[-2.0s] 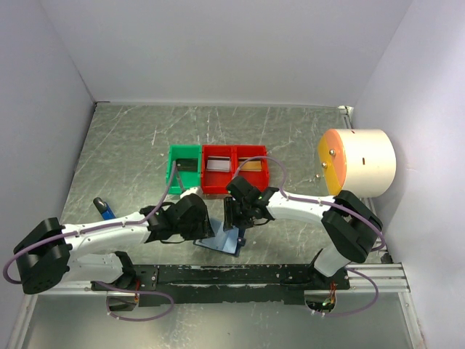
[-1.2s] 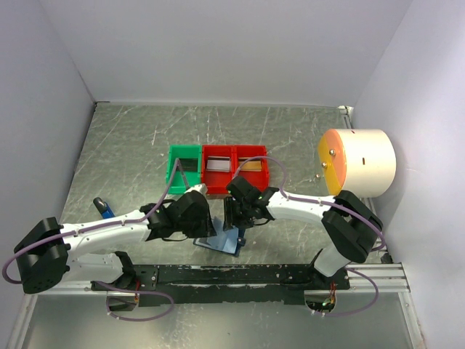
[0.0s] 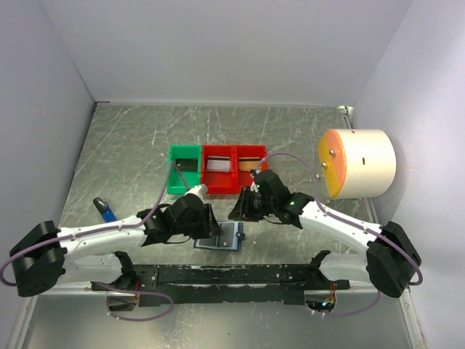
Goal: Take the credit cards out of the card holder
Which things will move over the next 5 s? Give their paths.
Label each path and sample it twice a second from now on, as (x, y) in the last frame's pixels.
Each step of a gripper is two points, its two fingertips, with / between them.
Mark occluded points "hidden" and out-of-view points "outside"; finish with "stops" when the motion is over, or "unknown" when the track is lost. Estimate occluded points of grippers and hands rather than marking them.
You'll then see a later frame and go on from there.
robot's left gripper: (215, 233)/(223, 232) (201, 235)/(213, 232) (214, 232)/(225, 231) (217, 231)/(226, 230) (215, 234)/(224, 232) (217, 236)/(223, 235) (217, 238)/(217, 237) (215, 236)/(215, 236) (212, 237)/(212, 237) (212, 236)/(213, 236) (218, 237)/(219, 236)
robot's right gripper: (229, 217)/(234, 218) (232, 235)/(236, 236) (232, 234)/(235, 235) (231, 234)/(235, 234) (231, 234)/(235, 234) (230, 234)/(234, 234) (230, 233)/(233, 234) (230, 233)/(233, 234) (230, 230)/(235, 230) (224, 233)/(228, 234) (223, 234)/(227, 235)

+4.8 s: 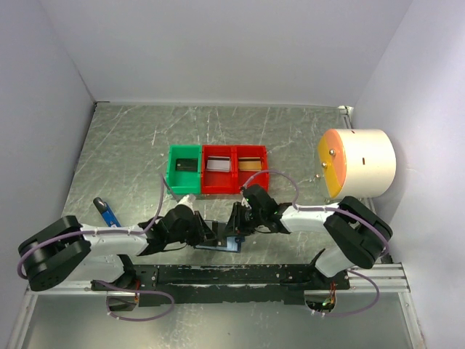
black credit card: (219, 234) (219, 234) (205, 228) (191, 219) (177, 196) (181, 185) (183, 185) (184, 186) (184, 187) (184, 189) (192, 165)
robot's left gripper: (215, 237)/(217, 236) (218, 236)/(218, 236) (203, 232)/(203, 232) (192, 221)/(192, 221) (174, 197)/(174, 197) (179, 189)/(179, 189) (181, 189)/(181, 189) (182, 190)/(182, 190) (181, 192)/(181, 192) (181, 193)/(181, 193) (146, 186)/(163, 178)
robot's right gripper: (223, 234)/(227, 235) (223, 234)/(227, 235) (222, 232)/(226, 233) (219, 212)/(231, 213) (224, 185)/(238, 188) (206, 183)/(212, 185) (189, 189)/(191, 190) (184, 187)/(185, 187) (184, 189)/(185, 189) (185, 188)/(185, 188) (193, 166)/(193, 166)

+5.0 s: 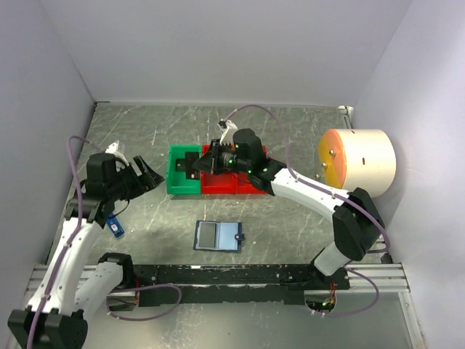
robot's left gripper: (145, 186)/(162, 178) (115, 185)/(137, 174) (110, 182)/(133, 172) (104, 180)/(128, 170) (105, 181)/(129, 170) (106, 181)/(130, 171) (108, 181)/(132, 171) (113, 181)/(136, 172) (118, 180)/(141, 173) (142, 180)/(159, 177) (186, 208)/(196, 207)
robot's right gripper: (193, 166)/(194, 166) (194, 159)/(194, 159) (183, 154)/(184, 154) (183, 159)/(184, 158) (186, 164)/(186, 162) (185, 167)/(187, 159) (182, 168)/(185, 157) (193, 158)/(207, 146) (205, 190)/(219, 189) (200, 210)/(211, 213) (207, 225)/(212, 227)

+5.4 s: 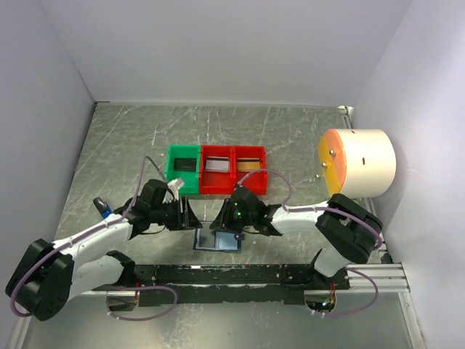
blue card holder: (218, 236) (216, 236) (211, 234) (208, 232) stops
robot's left gripper: (193, 227)/(202, 226) (201, 234)/(206, 234) (195, 228)/(200, 227) (192, 229)/(198, 228) (194, 231)/(198, 230) (190, 231)/(196, 230) (191, 232)/(195, 231) (182, 235)/(189, 234) (179, 232)/(189, 230) (188, 231)/(191, 231) (190, 231)/(190, 231)
robot's right gripper: (211, 227)/(216, 229) (213, 232)/(216, 233) (206, 228)/(207, 229) stops

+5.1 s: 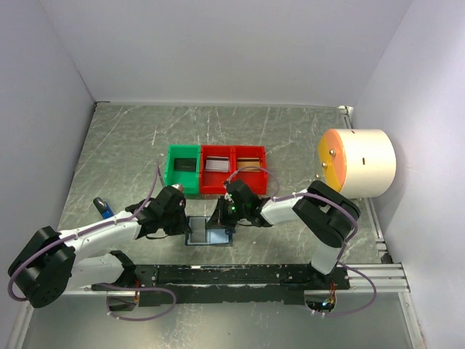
blue card holder: (209, 230) (210, 230) (211, 230) (212, 230) (213, 231) (216, 231) (218, 231) (220, 231) (222, 230) stops
robot's left gripper: (190, 231)/(190, 231) (190, 232)/(190, 232) (189, 225)/(195, 224) (195, 230)/(196, 230) (195, 230)/(196, 230) (193, 233)/(194, 232) (192, 227)/(198, 226) (204, 229)/(211, 229) (206, 228)/(209, 228) stops
robot's right gripper: (206, 227)/(207, 227) (209, 226)/(211, 226) (208, 226)/(211, 227) (207, 226)/(210, 227) (211, 228)/(211, 228) (215, 228)/(215, 228) (218, 228)/(218, 229) (218, 228)/(218, 228) (221, 226)/(222, 226) stops

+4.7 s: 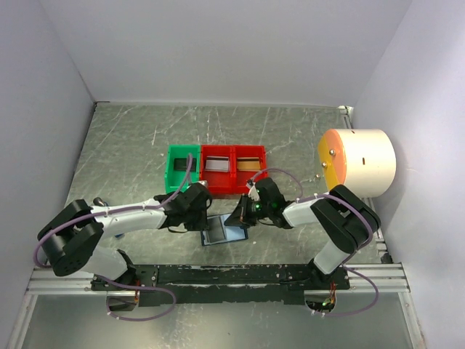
blue card holder: (224, 229) (224, 229) (224, 229) (225, 229) (226, 230) (227, 230) (229, 230) (231, 230) stops
robot's left gripper: (206, 229)/(208, 229) (206, 230)/(207, 230) (205, 230)/(207, 230) (206, 230)/(207, 229) (206, 230)/(207, 230) (205, 231)/(205, 231) (202, 233)/(203, 233) (204, 227)/(211, 227) (215, 227)/(222, 228) (214, 228)/(218, 228) (216, 228)/(217, 228)
robot's right gripper: (225, 223)/(225, 223) (220, 225)/(222, 226) (220, 227)/(221, 227) (225, 224)/(226, 225) (219, 227)/(221, 228) (224, 228)/(224, 228) (228, 227)/(229, 228) (231, 228)/(231, 228) (231, 227)/(232, 227) (235, 225)/(236, 225) (229, 227)/(231, 227)

